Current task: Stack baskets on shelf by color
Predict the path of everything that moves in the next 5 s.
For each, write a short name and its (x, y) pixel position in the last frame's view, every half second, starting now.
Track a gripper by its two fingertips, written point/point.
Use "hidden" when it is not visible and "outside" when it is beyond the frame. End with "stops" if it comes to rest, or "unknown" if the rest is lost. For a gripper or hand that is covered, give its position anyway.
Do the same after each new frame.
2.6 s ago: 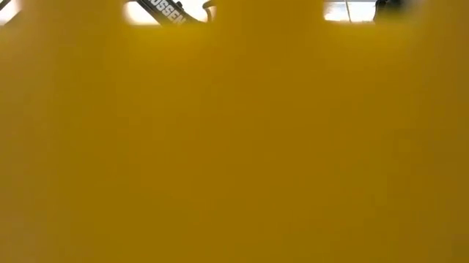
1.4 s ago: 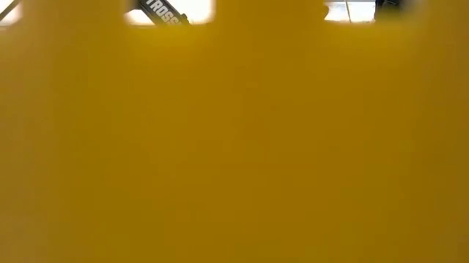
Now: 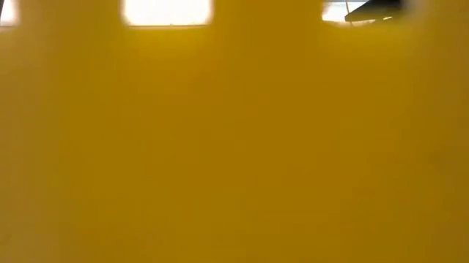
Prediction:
left gripper: (110, 62)/(73, 66) (152, 59)/(118, 62) (193, 55)/(163, 59) (202, 55)/(172, 58) (202, 55)/(175, 58) (243, 49)/(226, 53) (303, 59)/(291, 63) (318, 65)/(307, 69) (319, 67)/(308, 70) stops
right gripper: (345, 18)/(363, 22) (344, 19)/(361, 24) (344, 20)/(359, 25) (343, 22)/(356, 27) (342, 23)/(354, 28) (344, 25)/(353, 30) outside outside outside outside outside

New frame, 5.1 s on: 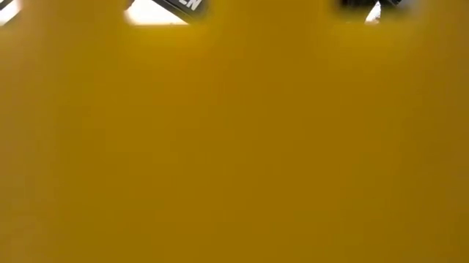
left gripper: (319, 69)/(308, 73) (329, 74)/(318, 78) (340, 79)/(329, 82) (331, 83)/(320, 86) (309, 86)/(298, 90) (298, 88)/(287, 91) (315, 86)/(304, 89) (323, 84)/(312, 88) (320, 84)/(309, 88) (319, 80)/(308, 84) (305, 77)/(294, 80)

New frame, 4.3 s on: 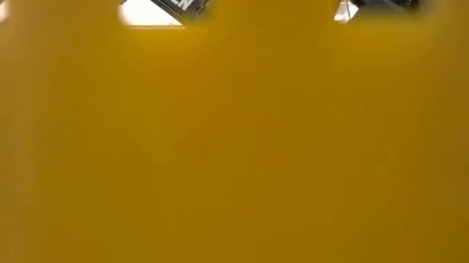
left gripper: (337, 84)/(326, 88) (302, 77)/(291, 80) (317, 78)/(306, 82) (352, 84)/(341, 88) (352, 84)/(341, 88) (352, 84)/(341, 88) (355, 80)/(344, 83) (358, 74)/(347, 78) (334, 56)/(323, 60) (318, 51)/(307, 55) (314, 51)/(303, 55)

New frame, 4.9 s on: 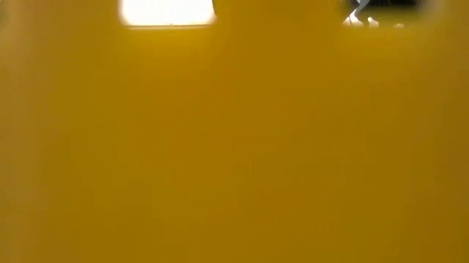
left gripper: (315, 51)/(304, 55) (311, 51)/(300, 55) (311, 51)/(300, 55) (319, 62)/(308, 66) (334, 71)/(323, 75) (301, 57)/(290, 61) (284, 51)/(273, 55) (275, 51)/(264, 55) (260, 51)/(249, 55) (249, 51)/(238, 55) (245, 51)/(234, 55)
right gripper: (355, 16)/(366, 26) (354, 20)/(363, 27) (354, 20)/(363, 28) (348, 22)/(358, 29) (344, 28)/(354, 34) (337, 24)/(350, 30) (335, 19)/(348, 25) (334, 13)/(348, 20) (330, 18)/(341, 26) stops

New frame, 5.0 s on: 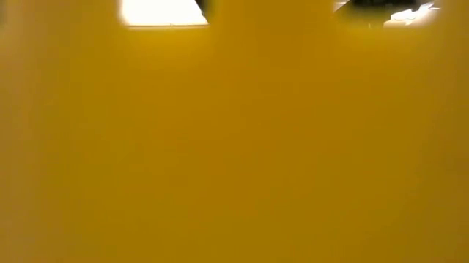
left gripper: (245, 51)/(234, 55) (230, 50)/(217, 54) (214, 49)/(200, 52) (198, 47)/(183, 51) (176, 55)/(161, 58) (176, 55)/(161, 58) (183, 44)/(169, 47) (170, 44)/(155, 48) (187, 51)/(169, 55) (216, 56)/(198, 59) (245, 60)/(227, 64)

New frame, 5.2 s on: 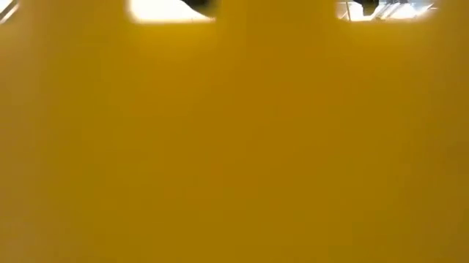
left gripper: (256, 62)/(238, 66) (271, 62)/(249, 66) (271, 62)/(249, 66) (265, 58)/(242, 61) (256, 51)/(231, 55) outside (70, 58)/(40, 62) (84, 52)/(66, 56) (84, 40)/(73, 44) outside outside

